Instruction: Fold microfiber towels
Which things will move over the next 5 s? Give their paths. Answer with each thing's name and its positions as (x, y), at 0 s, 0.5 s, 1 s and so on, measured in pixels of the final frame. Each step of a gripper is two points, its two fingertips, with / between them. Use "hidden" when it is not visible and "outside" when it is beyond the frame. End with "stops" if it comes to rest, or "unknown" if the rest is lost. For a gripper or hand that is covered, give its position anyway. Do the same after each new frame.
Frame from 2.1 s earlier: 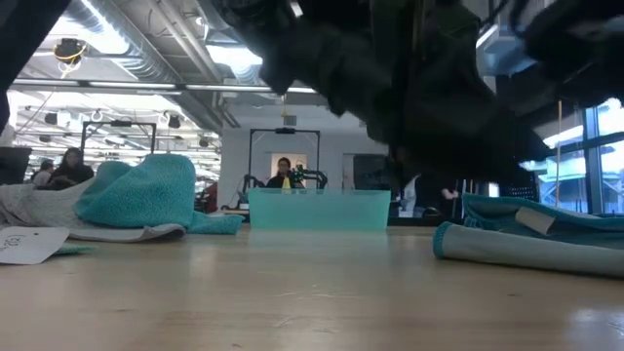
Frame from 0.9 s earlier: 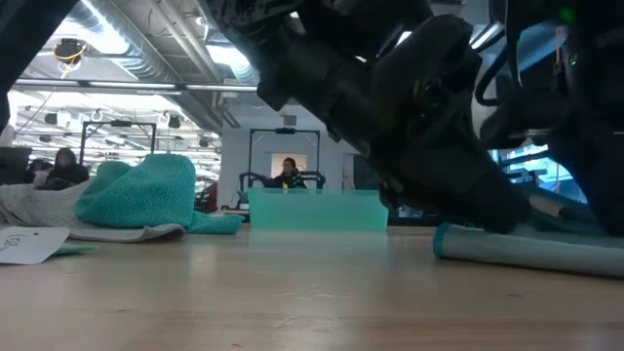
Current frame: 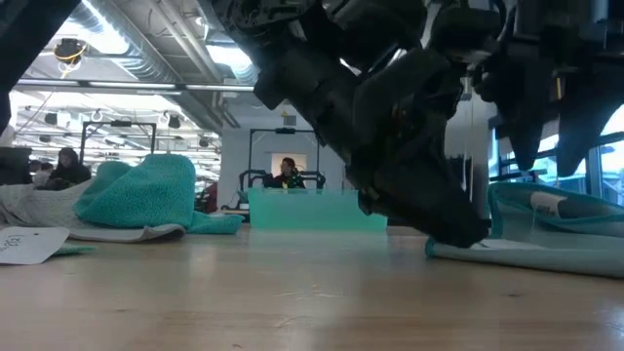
gray towel with teal trim: (547, 233) (547, 233) (547, 233) (547, 233) (547, 233) (547, 233) (547, 233) (547, 234) (545, 236) (525, 216) (512, 209)
robot's left gripper: (474, 235)/(486, 227) (445, 161)/(453, 146) (444, 159)/(456, 137) (428, 226)/(449, 208) (432, 234)/(453, 216) (441, 238)/(462, 220) (462, 236)/(482, 219) (461, 236)/(480, 222) (470, 228)/(471, 227) (489, 151)/(489, 151) (492, 125)/(492, 125)
robot's right gripper: (536, 177)/(575, 182) (606, 44)/outside outside outside outside outside outside outside outside outside outside

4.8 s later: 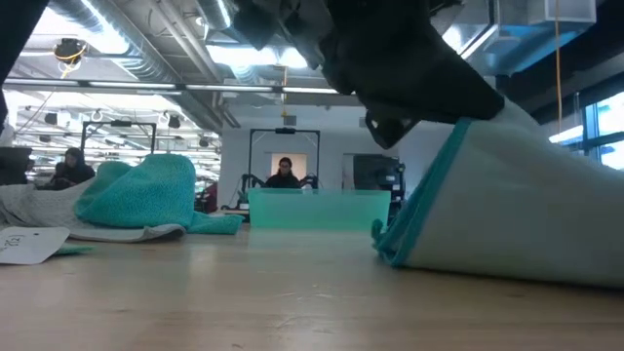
gray towel with teal trim: (513, 205) (510, 214) (508, 212) (502, 218) (497, 211) (495, 147) (471, 79) (409, 66) (372, 98) (339, 121) (312, 144)
robot's left gripper: (494, 110)/(494, 110) (493, 128)/(493, 128) (497, 126)/(497, 126) (480, 131)/(480, 131) (480, 133)/(480, 133) outside outside (321, 8)/(321, 8) (308, 54)/(308, 54) (281, 91)/(281, 91) (271, 114)/(271, 114)
robot's right gripper: outside outside outside outside outside outside outside outside (426, 27)/(426, 27) (369, 59)/(369, 59) (349, 104)/(349, 104)

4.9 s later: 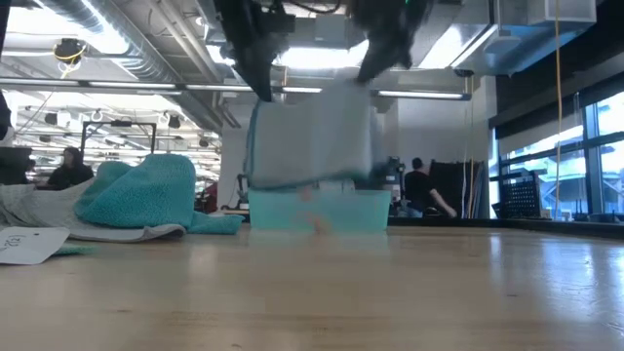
gray towel with teal trim: (312, 139) (314, 164) (317, 182) (316, 192) (314, 198) (316, 200) (316, 201) (316, 201) stops
robot's left gripper: (270, 102)/(270, 102) (270, 141)/(270, 141) (288, 161)/(288, 161) (276, 162)/(276, 162) (278, 174)/(280, 174) (271, 174)/(276, 174) (300, 166)/(304, 162) (299, 54)/(300, 52) outside outside outside
robot's right gripper: (357, 86)/(357, 86) (350, 138)/(350, 138) (361, 145)/(361, 145) (357, 169)/(357, 169) (355, 174)/(355, 174) (350, 170)/(353, 170) (332, 144)/(336, 154) (342, 184)/(346, 189) (358, 211)/(359, 211) (347, 210)/(347, 210) (351, 214)/(351, 214)

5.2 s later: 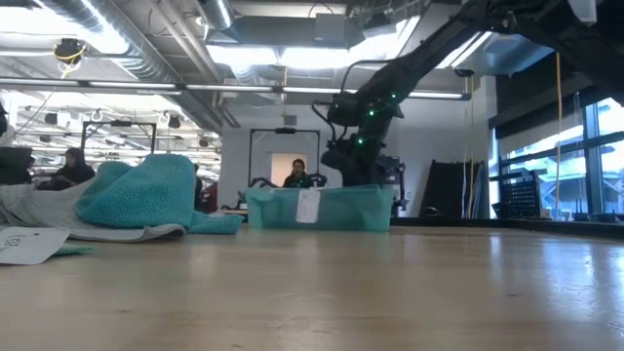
robot's left gripper: outside (260, 4)/(260, 4) (196, 69)/(199, 64) (168, 106)/(171, 98) (173, 118)/(181, 106) (171, 109)/(181, 95) (161, 117)/(170, 106) (162, 118)/(171, 107) (150, 125)/(157, 119) (161, 148)/(169, 139) (150, 153)/(156, 142)
robot's right gripper: (343, 200)/(344, 200) (314, 122)/(314, 123) (341, 70)/(341, 70) (382, 38)/(382, 39) (390, 159)/(390, 160) (340, 200)/(340, 200) (350, 185)/(351, 186) (352, 174)/(352, 175) (368, 78)/(368, 79) (396, 17)/(396, 19) (411, 11)/(411, 12)

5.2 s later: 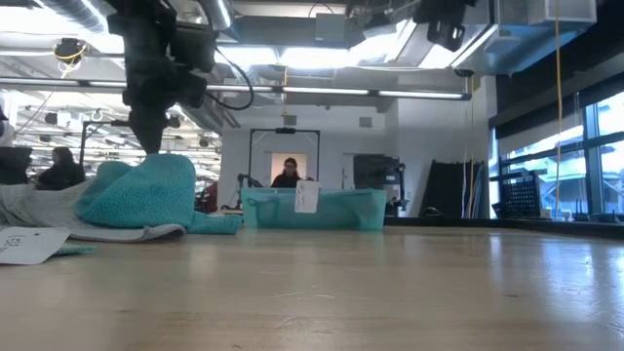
teal microfiber towel: (148, 197) (148, 197) (148, 196) (147, 196) (166, 178) (219, 135) (272, 91) (247, 98) (309, 95) (178, 132) (212, 168)
robot's left gripper: (157, 158)/(158, 148) (164, 158)/(157, 148) (153, 173)/(148, 163) (170, 153)/(168, 147) (132, 146)/(132, 146) (224, 8)/(224, 8) outside outside outside outside outside
robot's right gripper: (415, 17)/(415, 19) (419, 14)/(419, 15) (417, 19)/(417, 20) (417, 19)/(417, 20) (417, 19)/(417, 20) (410, 16)/(409, 18) outside outside outside outside outside/(348, 4)

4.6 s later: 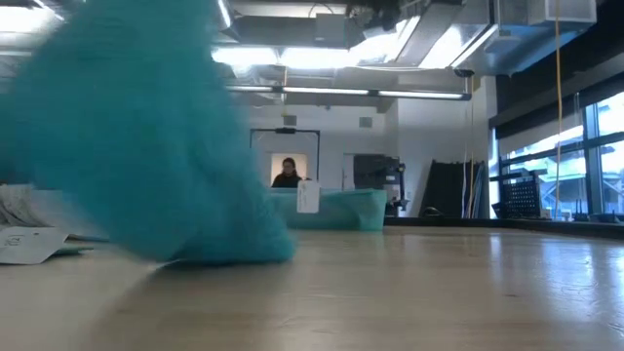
teal microfiber towel: (141, 141) (229, 174) (317, 207) (405, 240) (401, 239) (397, 238) (399, 218) (431, 171) (467, 139) (458, 122) (450, 122)
robot's right gripper: outside outside/(358, 12) (405, 16)/(399, 34) (451, 111)/(439, 128) (444, 167)/(430, 188) (471, 210)/(459, 235) (469, 160)/(468, 162) outside outside outside outside

